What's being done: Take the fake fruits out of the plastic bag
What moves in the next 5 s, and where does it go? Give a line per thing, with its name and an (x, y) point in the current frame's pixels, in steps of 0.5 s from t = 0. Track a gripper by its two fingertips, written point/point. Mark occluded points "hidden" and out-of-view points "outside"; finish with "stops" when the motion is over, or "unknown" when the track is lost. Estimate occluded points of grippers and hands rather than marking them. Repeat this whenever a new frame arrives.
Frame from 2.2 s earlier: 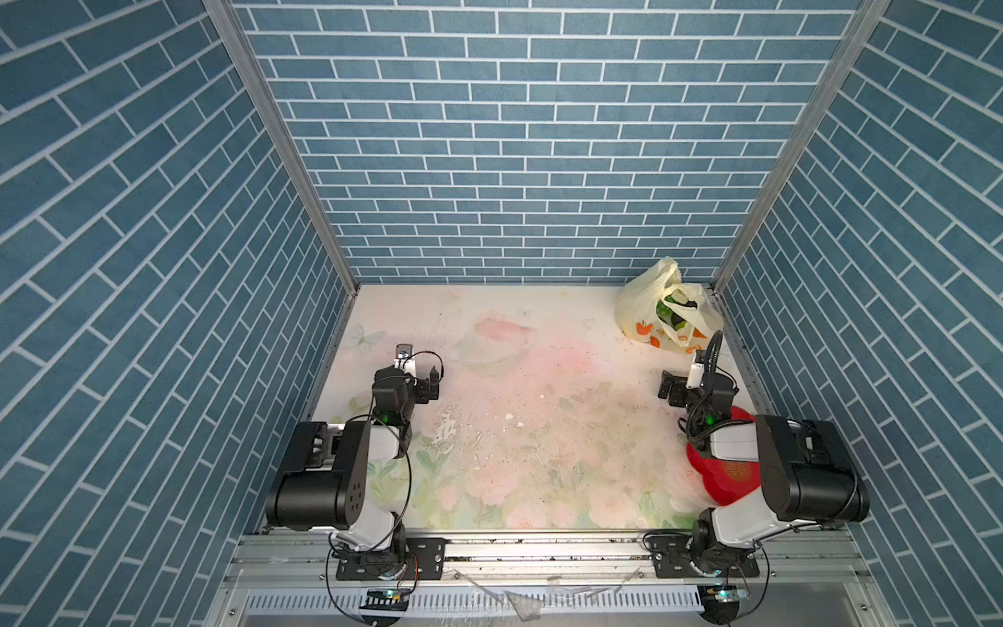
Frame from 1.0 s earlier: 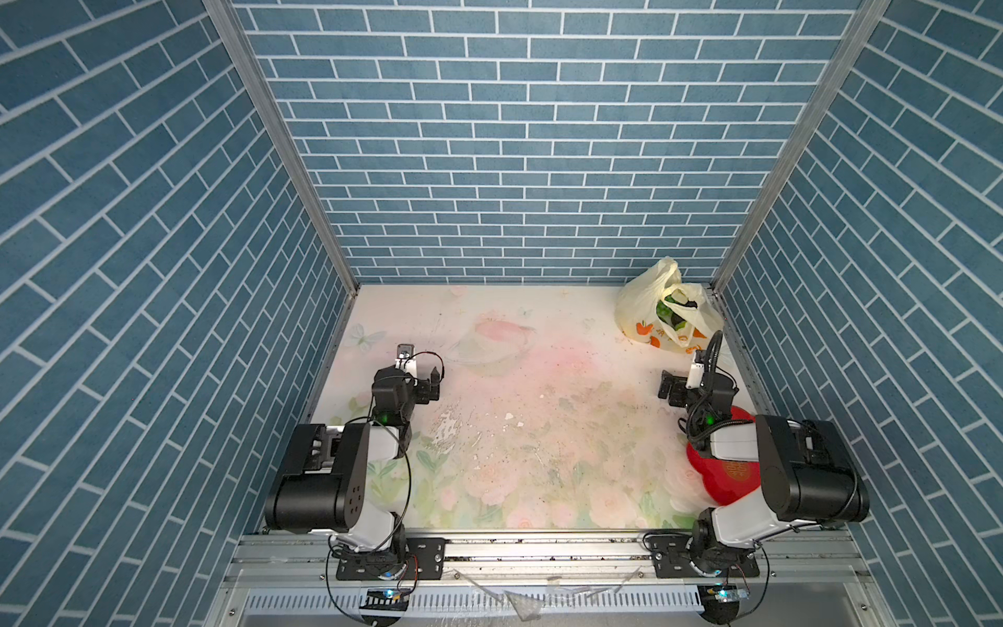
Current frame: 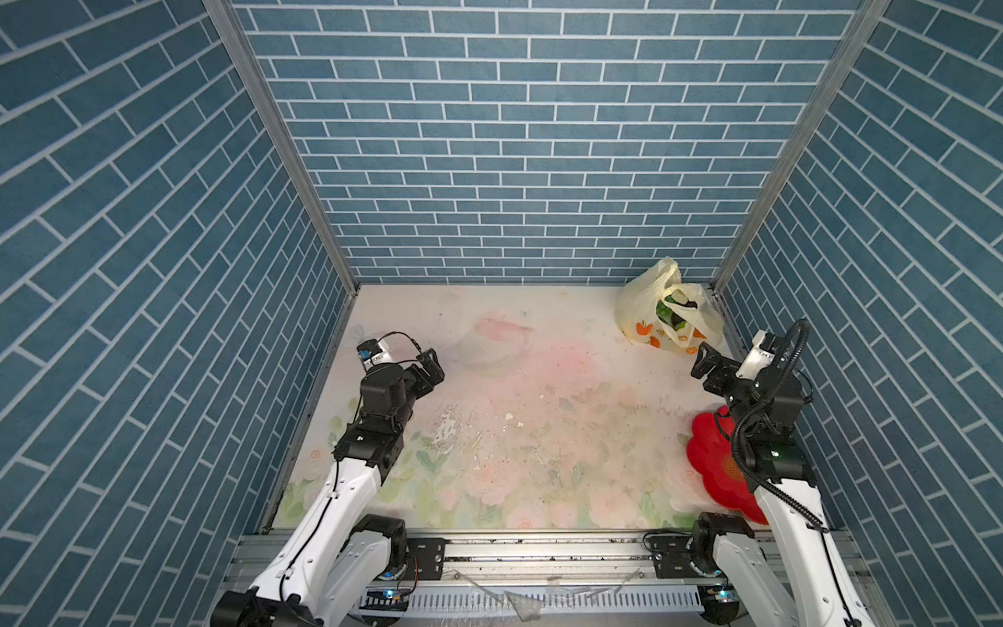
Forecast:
pale yellow plastic bag: (666, 310) (666, 310) (666, 310) (665, 310) (657, 314) (631, 330) (576, 354) (552, 368) stops
green grape bunch: (666, 309) hidden hidden hidden hidden hidden hidden hidden (544, 362) stops
dark brown fake fruit: (683, 309) hidden hidden hidden hidden hidden (570, 373) (570, 374) (570, 375) (574, 373) (578, 372)
bright green fake lime: (677, 321) hidden hidden hidden hidden hidden (574, 386) stops
left gripper: (398, 361)/(433, 350) (436, 373)/(470, 371) (444, 379)/(478, 381) (444, 379)/(478, 381) (440, 378)/(475, 380) (427, 375)/(464, 375) (421, 376)/(459, 375) (436, 372)/(476, 372) (458, 363)/(501, 366) (488, 367)/(528, 373) (520, 376)/(558, 383)
right gripper: (700, 345)/(737, 361) (674, 321)/(709, 332) (646, 288)/(677, 296) (636, 278)/(660, 285) (617, 279)/(630, 282) (571, 290)/(579, 292) (556, 323)/(567, 324) (566, 365)/(585, 359) (574, 408)/(601, 391) (581, 406)/(602, 391) (596, 394)/(608, 386)

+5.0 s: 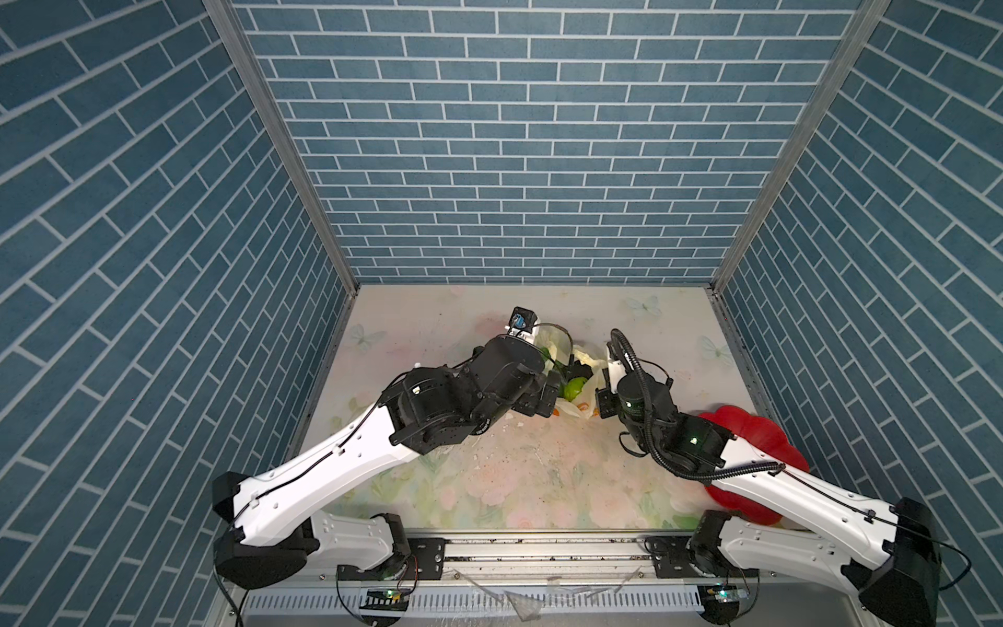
pale yellow plastic bag: (553, 373) (553, 373) (554, 366) (552, 340) (547, 353) (541, 371) stops
green grape bunch: (547, 364) hidden (550, 359) hidden (516, 361) (515, 360) (514, 359) (514, 359) hidden (506, 365) (507, 363)
dark brown fake fruit: (578, 371) (578, 375) (578, 365) hidden (541, 359) stops
bright green fake lime: (574, 387) (573, 387) (573, 383) hidden hidden hidden (548, 379) stops
dark green fake avocado: hidden (556, 386) hidden hidden hidden hidden (523, 382) stops
left gripper: (522, 376)/(559, 384) (533, 367)/(554, 371) (520, 345)/(528, 347) (486, 306)/(491, 305) (465, 337)/(467, 333) (460, 371)/(460, 361) (466, 370)/(473, 362) (499, 374)/(518, 376) (506, 386)/(518, 387) (475, 385)/(481, 384) (474, 382)/(478, 380)
right gripper: (597, 393)/(608, 386) (590, 389)/(599, 384) (591, 359)/(597, 355) (608, 307)/(612, 303) (616, 331)/(619, 326) (605, 357)/(608, 352) (593, 353)/(596, 349) (589, 352)/(592, 347) (591, 349)/(594, 344) (602, 344)/(605, 340) (620, 338)/(627, 331)

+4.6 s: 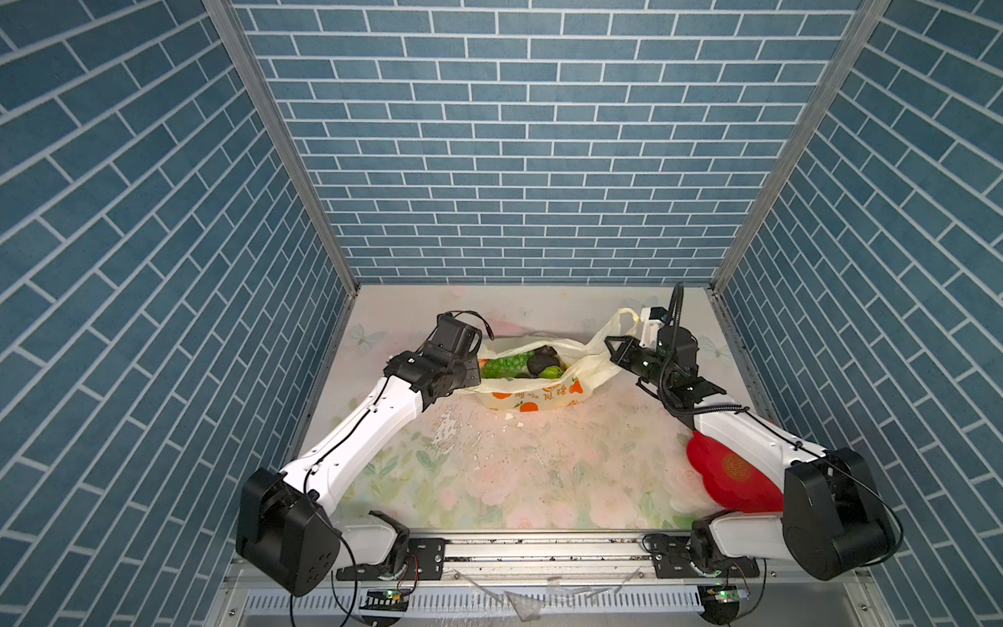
green grape bunch: (506, 365) (508, 362) (507, 364) (506, 365) (506, 366) (507, 364) (519, 358) (525, 356) stops
red fake apple: (481, 364) (484, 357) (484, 359) (484, 361) (483, 362) (483, 362) (494, 352) (501, 346) hidden hidden hidden
left gripper: (469, 384)/(473, 382) (475, 381)/(480, 379) (474, 383)/(479, 381) (473, 384)/(478, 382) (472, 388)/(477, 386) (471, 390)/(475, 388) (464, 376)/(468, 372) (466, 373)/(470, 367) (475, 382)/(479, 377) (482, 390)/(487, 386) (489, 396)/(493, 393)
right gripper: (605, 343)/(608, 339) (624, 337)/(632, 329) (587, 355)/(600, 349) (559, 371)/(576, 366) (566, 364)/(580, 362) (566, 347)/(574, 345) (576, 324)/(580, 321) (580, 316)/(584, 311) (576, 320)/(579, 316) (576, 314)/(580, 309) (580, 299)/(584, 294)

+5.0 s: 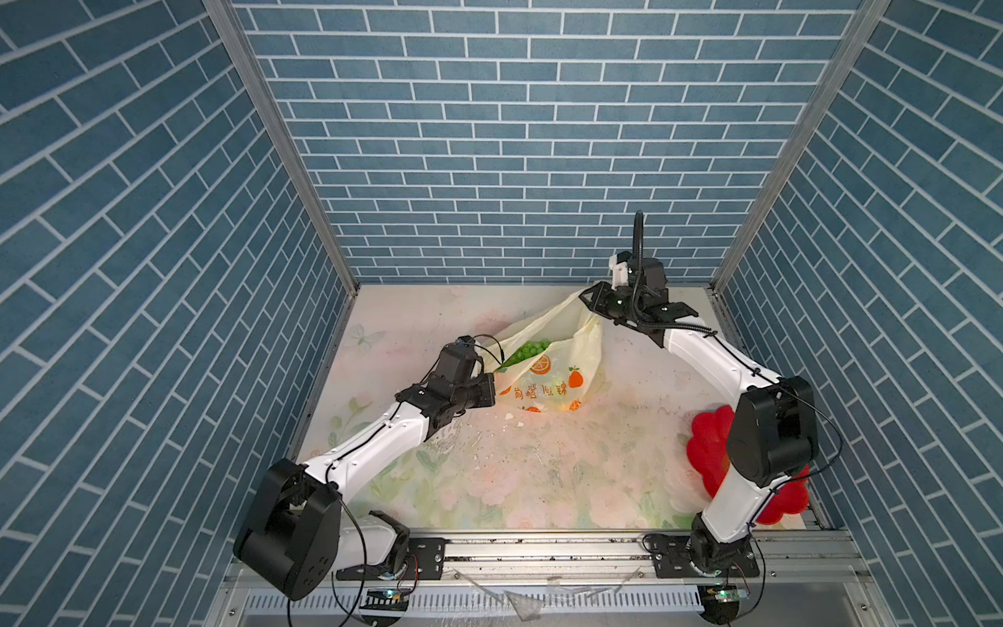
left gripper: (489, 397)/(494, 393) (495, 399)/(500, 396) (498, 400)/(502, 396) (490, 395)/(493, 389) (494, 386)/(504, 383) (507, 376)/(523, 375) (509, 369)/(523, 367) (504, 362)/(515, 362) (492, 360)/(500, 359) (475, 357)/(481, 354) (483, 355)/(489, 352)
right gripper: (580, 298)/(585, 293) (576, 327)/(583, 323) (579, 351)/(586, 348) (598, 363)/(602, 358) (603, 366)/(606, 361) (603, 365)/(606, 361) (603, 365)/(606, 361) (603, 364)/(606, 359) (605, 368)/(608, 363) (606, 373)/(610, 367) (590, 370)/(597, 363)

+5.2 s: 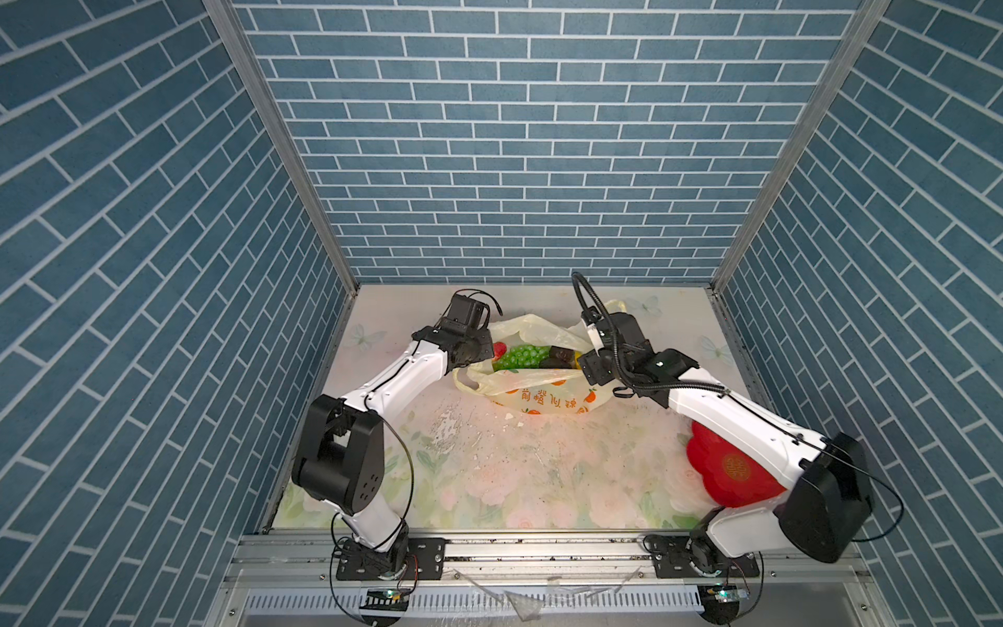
pale yellow plastic bag: (542, 364) (538, 361) (522, 348) (525, 354) (528, 359) (534, 361) stops
dark brown fake fruit: (558, 359) (559, 351) (545, 343) (545, 348) (548, 350) stops
yellow fake banana: (580, 361) (580, 354) hidden (564, 346) (564, 348) hidden hidden hidden (574, 362) (571, 354) (573, 353)
left gripper: (484, 356)/(491, 353) (473, 343)/(480, 340) (470, 334)/(476, 331) (475, 367)/(484, 361) (471, 390)/(478, 385) (472, 407)/(478, 402) (487, 408)/(494, 403) (498, 409)/(504, 404) (488, 406)/(493, 401) (479, 404)/(484, 399) (490, 405)/(499, 399)
right gripper: (583, 371)/(591, 364) (594, 350)/(600, 346) (572, 324)/(577, 320) (567, 334)/(572, 329) (578, 335)/(582, 330) (586, 334)/(592, 330) (575, 343)/(582, 339) (570, 352)/(577, 348) (588, 362)/(594, 357) (595, 350)/(600, 345) (596, 349)/(600, 344)

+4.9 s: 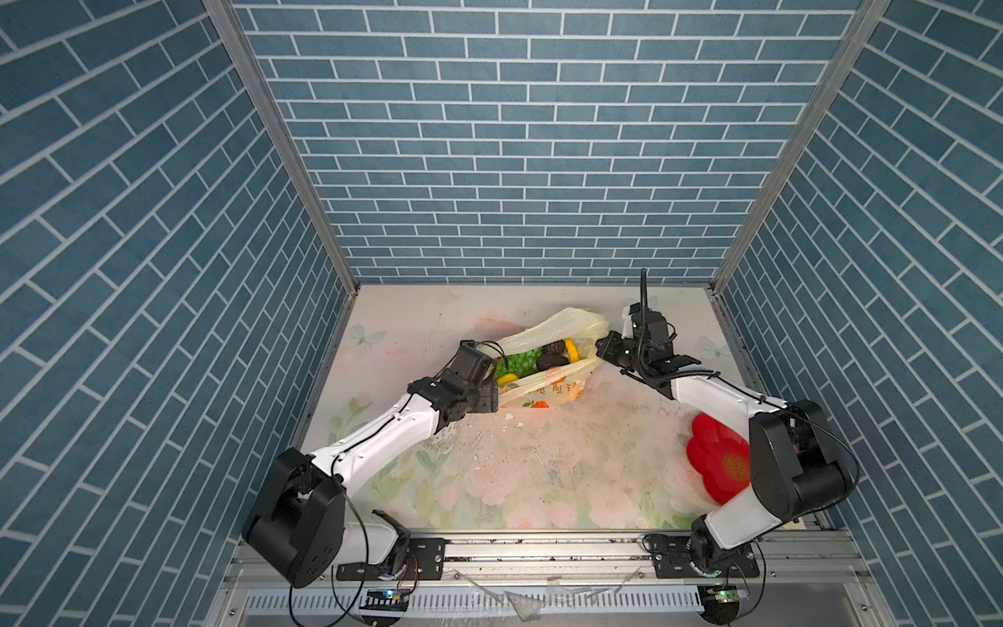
pale yellow plastic bag: (542, 361) (540, 362) (530, 362) (523, 364) (519, 364) (521, 359) (522, 361) (523, 362) (520, 361) stops
green grape bunch: (517, 365) (520, 365) (518, 360) (514, 356) (511, 360) (509, 359) (505, 358) (501, 357) (501, 357) (503, 354) (504, 348)
dark brown fake fruit: (552, 356) (553, 358) (551, 359) (545, 356) (544, 358) (543, 349) (535, 348) stops
yellow fake banana: (572, 351) (574, 356) (573, 358) (567, 359) (565, 357) (562, 346) (555, 344) (548, 341) (549, 342) (552, 348) (555, 355)
left gripper: (489, 409)/(497, 400) (491, 389)/(503, 387) (488, 356)/(499, 352) (463, 346)/(471, 342) (468, 366)/(474, 361) (455, 392)/(461, 385) (471, 401)/(477, 396) (483, 410)/(491, 405) (476, 387)/(487, 383) (470, 359)/(481, 356) (466, 335)/(474, 332)
right gripper: (596, 346)/(600, 342) (595, 353)/(600, 348) (593, 353)/(598, 348) (586, 354)/(591, 349) (580, 348)/(584, 344) (588, 340)/(593, 336) (578, 342)/(583, 336) (564, 344)/(571, 337) (561, 348)/(567, 343) (564, 361)/(570, 356) (564, 377)/(569, 370)

